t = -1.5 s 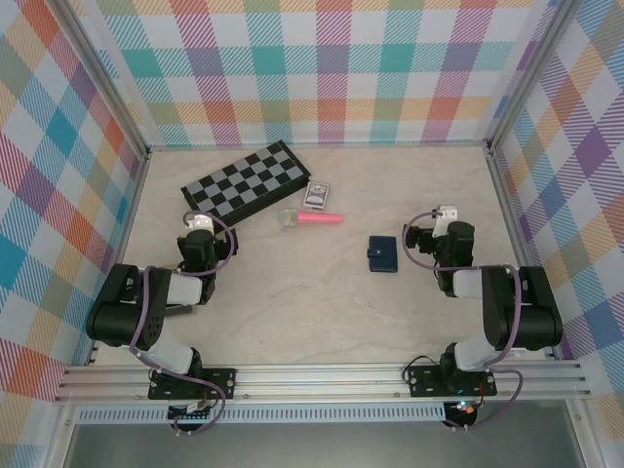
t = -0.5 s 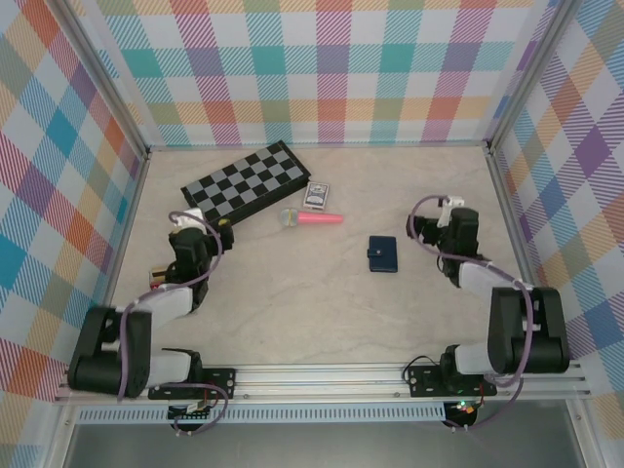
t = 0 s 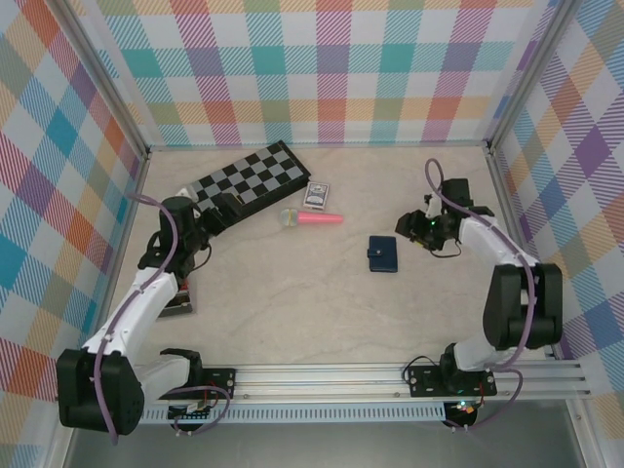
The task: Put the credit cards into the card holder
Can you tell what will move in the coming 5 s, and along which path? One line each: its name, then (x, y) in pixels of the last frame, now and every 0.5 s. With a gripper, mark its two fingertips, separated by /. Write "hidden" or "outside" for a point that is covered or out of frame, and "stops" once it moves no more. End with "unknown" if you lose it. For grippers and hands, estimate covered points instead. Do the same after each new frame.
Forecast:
navy blue card holder: (383, 254) (365, 268) (346, 283) (331, 296) (336, 292) (341, 288) (342, 287) (342, 290) (343, 289) (345, 284) (346, 280)
robot's left gripper: (210, 220)/(233, 201) (237, 243)/(259, 224) (236, 245)/(260, 227) (253, 246)/(278, 231) (270, 244)/(295, 233) (318, 253)/(338, 250) (326, 274)/(343, 272) (326, 285)/(337, 284) (336, 290)/(339, 290) (341, 281)/(342, 281) (338, 281)/(338, 281)
robot's right gripper: (398, 230)/(411, 238) (375, 238)/(388, 243) (330, 275)/(340, 273) (325, 301)/(329, 299) (343, 307)/(347, 306) (365, 288)/(368, 288) (363, 286)/(367, 287) (357, 294)/(360, 295) (356, 284)/(361, 286) (347, 283)/(358, 285) (350, 280)/(354, 281)

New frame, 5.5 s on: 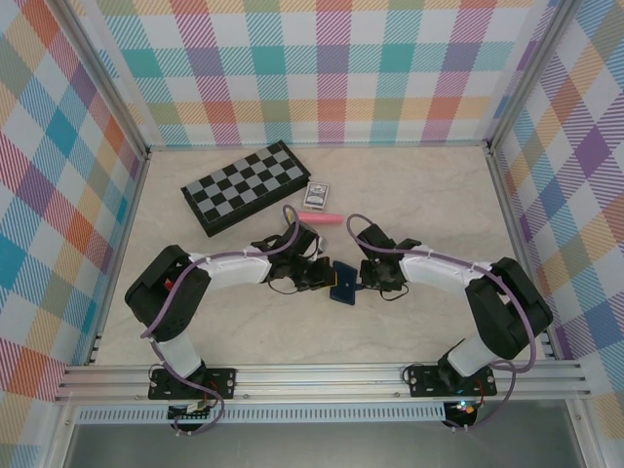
clear plastic box of cards: (173, 291) (173, 291) (173, 291) (173, 291) (173, 291) (176, 286) (201, 270) (240, 254) (282, 246) (317, 249) (323, 247)
gold credit card: hidden hidden hidden hidden (169, 274) (175, 269) (200, 254) (242, 238) (290, 231) (328, 236) (333, 234)
gold credit card with black stripe: hidden hidden hidden hidden (169, 272) (175, 268) (200, 253) (242, 236) (291, 230) (329, 235) (334, 233)
robot's left gripper: (335, 284)/(335, 284) (329, 286)/(332, 285) (306, 287)/(322, 284) (201, 244)/(235, 227) (136, 294)/(152, 259) (154, 295)/(163, 261) (182, 279)/(191, 247) (219, 259)/(236, 235) (261, 242)/(281, 230) (302, 240)/(323, 233) (289, 238)/(313, 229)
robot's right gripper: (369, 281)/(377, 282) (368, 288)/(376, 288) (368, 284)/(379, 284) (350, 257)/(376, 257) (334, 253)/(363, 253) (332, 254)/(362, 253) (327, 258)/(355, 258) (323, 260)/(352, 260) (332, 259)/(360, 262) (349, 253)/(374, 261) (358, 244)/(381, 249)

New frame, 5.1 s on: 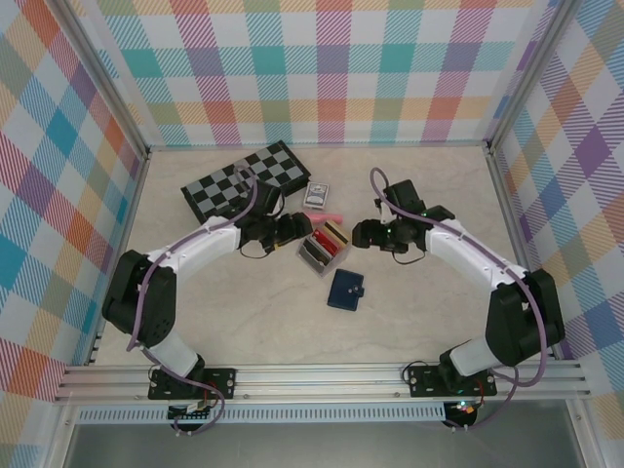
gold credit card: (334, 234) (335, 234) (335, 234) (341, 235) (346, 235) stops
gold credit card with black stripe: (335, 233) (336, 233) (336, 233) (342, 234) (347, 235) stops
robot's left gripper: (287, 242)/(309, 232) (296, 260)/(310, 252) (301, 258)/(311, 252) (309, 251)/(317, 247) stops
robot's right gripper: (356, 241)/(379, 244) (352, 235)/(373, 235) (347, 237)/(369, 235) (345, 232)/(364, 227) (347, 236)/(364, 229) (349, 233)/(364, 227) (350, 230)/(363, 225) (345, 232)/(360, 225) (347, 232)/(361, 225) stops

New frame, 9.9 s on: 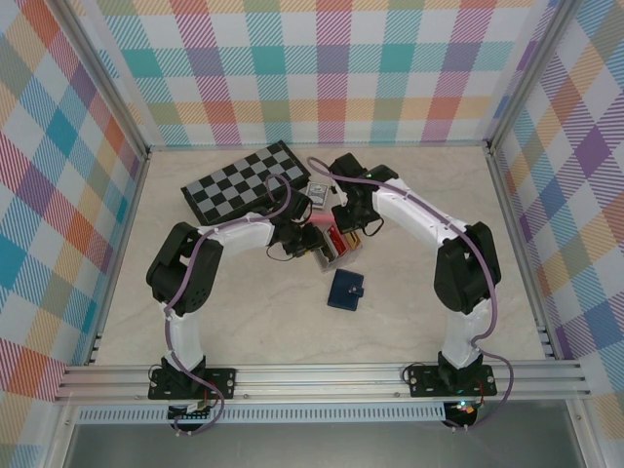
gold credit card: (347, 232) (349, 218) (350, 208) (341, 205) (343, 201) (344, 200) (341, 201) (337, 208) (325, 224) stops
gold credit card with black stripe: (348, 232) (349, 218) (350, 208) (341, 205) (343, 201) (345, 200) (352, 200) (361, 203) (353, 223) (351, 233) (350, 234)
robot's left gripper: (313, 250)/(321, 247) (303, 246)/(322, 236) (327, 218)/(341, 202) (341, 204)/(343, 200) (343, 199)/(343, 199) (344, 197)/(345, 192) (344, 196)/(345, 192) (336, 205)/(336, 205) (320, 221)/(320, 221) stops
robot's right gripper: (348, 226)/(348, 226) (358, 209)/(358, 209) (357, 202)/(357, 202) (351, 203)/(351, 203) (347, 200)/(351, 206) (347, 198)/(350, 202) (354, 196)/(356, 200) (364, 200)/(365, 200) (358, 218)/(359, 218) (353, 229)/(355, 228) (355, 220)/(365, 220)

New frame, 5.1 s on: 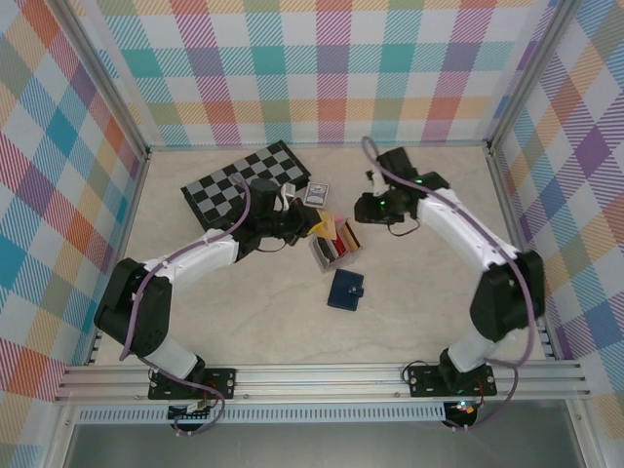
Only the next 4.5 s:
gold credit card: (326, 225) (334, 214) (339, 209) (344, 234) (352, 281) (358, 289) (371, 292) (373, 292) (364, 282) (356, 277)
robot's left gripper: (324, 221)/(324, 221) (334, 210)/(334, 210) (338, 205)/(339, 204) (323, 232)/(334, 217) (315, 273)/(331, 266) (315, 282)/(332, 276) (327, 283)/(344, 278) (337, 284)/(354, 282) (334, 290)/(354, 288) (327, 288)/(351, 285)
robot's right gripper: (359, 216)/(369, 217) (346, 208)/(353, 215) (341, 204)/(343, 209) (356, 219)/(356, 219) (352, 280)/(352, 280) (360, 281)/(361, 282) (375, 284)/(376, 284) (376, 285)/(377, 285) (369, 278)/(370, 278) (358, 272)/(359, 272)

